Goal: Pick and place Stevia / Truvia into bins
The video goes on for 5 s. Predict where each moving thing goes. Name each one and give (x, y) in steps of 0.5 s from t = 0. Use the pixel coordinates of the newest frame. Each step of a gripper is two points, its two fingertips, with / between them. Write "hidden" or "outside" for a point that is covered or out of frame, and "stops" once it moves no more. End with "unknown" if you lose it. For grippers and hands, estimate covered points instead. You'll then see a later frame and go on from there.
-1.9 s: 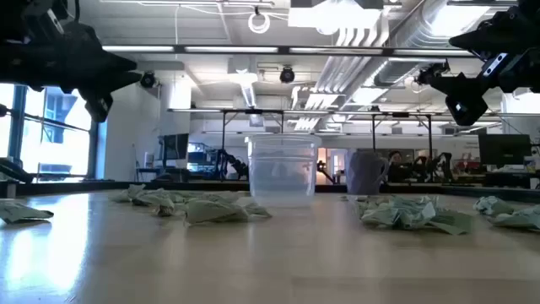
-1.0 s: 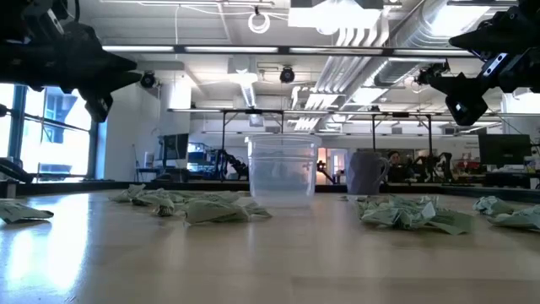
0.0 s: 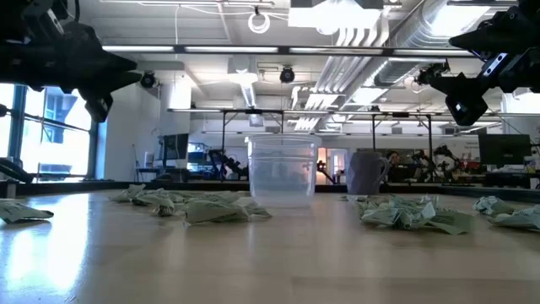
green sweetener packet: (351, 198) (351, 198) (351, 198) (351, 198) (351, 198) (351, 198) (351, 198) (351, 198) (351, 198) (351, 198) (340, 198)
robot's left gripper: (139, 81)/(134, 67) (139, 81)/(134, 67) (139, 81)/(134, 67) (140, 74)/(136, 58) (141, 76)/(140, 59) (141, 77)/(141, 60) (142, 77)/(141, 60) (145, 81)/(144, 65) (145, 87)/(145, 71) stops
robot's right gripper: (448, 47)/(426, 82) (448, 47)/(426, 83) (448, 47)/(426, 82) (462, 44)/(432, 77) (433, 58)/(418, 85) (415, 46)/(413, 80) (418, 38)/(416, 70) (404, 89)/(411, 122) (409, 145)/(422, 162) (376, 168)/(394, 175) (339, 195)/(361, 198)

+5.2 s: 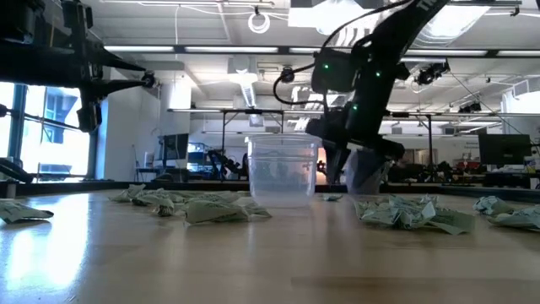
green sweetener packet: (332, 198) (332, 198) (337, 198) (347, 198) (358, 198) (361, 199) (362, 201) (331, 164) (296, 128) (280, 140) (279, 188)
robot's right gripper: (331, 184)/(354, 187) (321, 193)/(348, 198) (330, 195)/(355, 195) (348, 198)/(369, 193) (351, 190)/(357, 187) (365, 197)/(352, 192) (372, 204)/(367, 202) (338, 159)/(338, 159) (295, 123)/(295, 123) (290, 134)/(290, 137) (255, 106)/(265, 112)

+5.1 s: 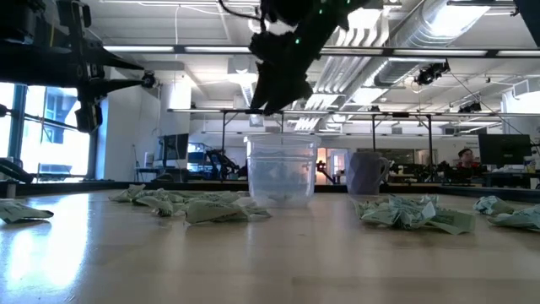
robot's left gripper: (143, 85)/(142, 69) (146, 88)/(146, 73) (147, 93)/(148, 79) (147, 94)/(148, 79) (147, 94)/(148, 80) (148, 99)/(149, 85) stops
robot's right gripper: (253, 111)/(263, 117) (249, 160)/(257, 163) (248, 177)/(255, 178) (250, 161)/(257, 162) (261, 168)/(264, 171) (263, 182)/(265, 183) (232, 148)/(240, 156) (258, 172)/(269, 173) (225, 142)/(234, 153) (259, 164)/(260, 165) (253, 165)/(260, 169)

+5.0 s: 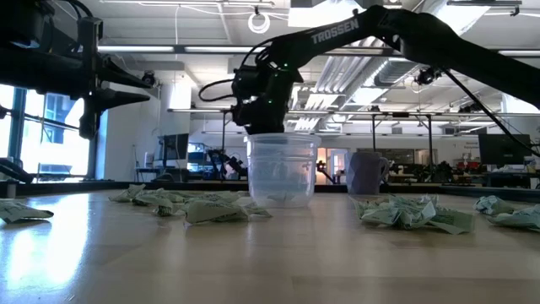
robot's left gripper: (148, 101)/(150, 87) (148, 101)/(150, 87) (148, 101)/(150, 87) (148, 101)/(150, 87) (148, 101)/(150, 87) (148, 101)/(150, 87) (148, 101)/(150, 87) (147, 104)/(150, 91) (123, 118)/(129, 107) (125, 131)/(130, 121) (133, 139)/(138, 129)
robot's right gripper: (253, 165)/(260, 169) (249, 182)/(262, 182) (254, 182)/(266, 183) (284, 179)/(285, 179) (230, 169)/(237, 171) (239, 173)/(254, 177) (255, 176)/(269, 180) (275, 170)/(275, 170) (290, 165)/(293, 167) (276, 160)/(280, 163) (274, 162)/(278, 165)

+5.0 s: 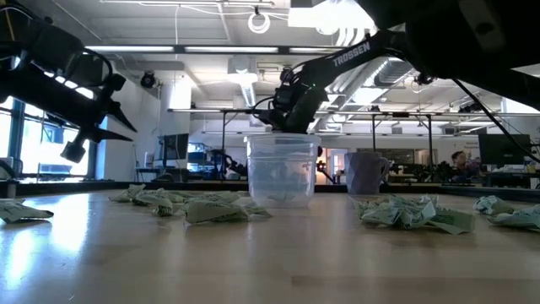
robot's left gripper: (133, 139)/(138, 129) (144, 125)/(148, 114) (157, 112)/(160, 100) (158, 109)/(161, 96) (158, 110)/(160, 97) (156, 116)/(159, 104) stops
robot's right gripper: (274, 162)/(278, 164) (270, 164)/(273, 166) (258, 171)/(261, 173) (248, 179)/(255, 178) (259, 176)/(269, 177) (256, 179)/(257, 180) (217, 149)/(232, 159) (237, 165)/(257, 167) (262, 171)/(262, 167) (212, 154)/(225, 155) (233, 170)/(251, 171)

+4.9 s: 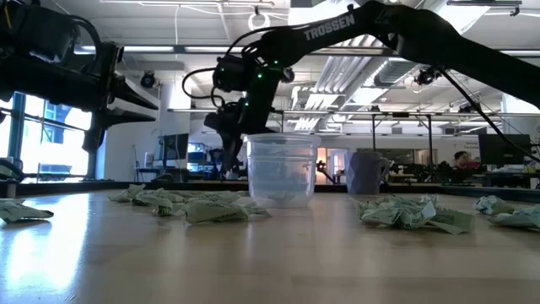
robot's left gripper: (155, 120)/(158, 107) (154, 119)/(158, 106) (154, 120)/(158, 106) (154, 121)/(158, 108) (154, 121)/(158, 108) (150, 130)/(155, 117) (151, 127)/(155, 116) (180, 118)/(181, 117) (235, 163)/(236, 162) (236, 182)/(237, 182) (253, 194)/(254, 193)
robot's right gripper: (230, 169)/(248, 171) (258, 165)/(275, 170) (245, 161)/(248, 163) (258, 165)/(258, 165) (264, 159)/(264, 159) (293, 148)/(293, 148) (271, 133)/(271, 133) (315, 100)/(315, 100) (353, 92)/(353, 92) (355, 99)/(355, 99) (355, 100)/(355, 100)

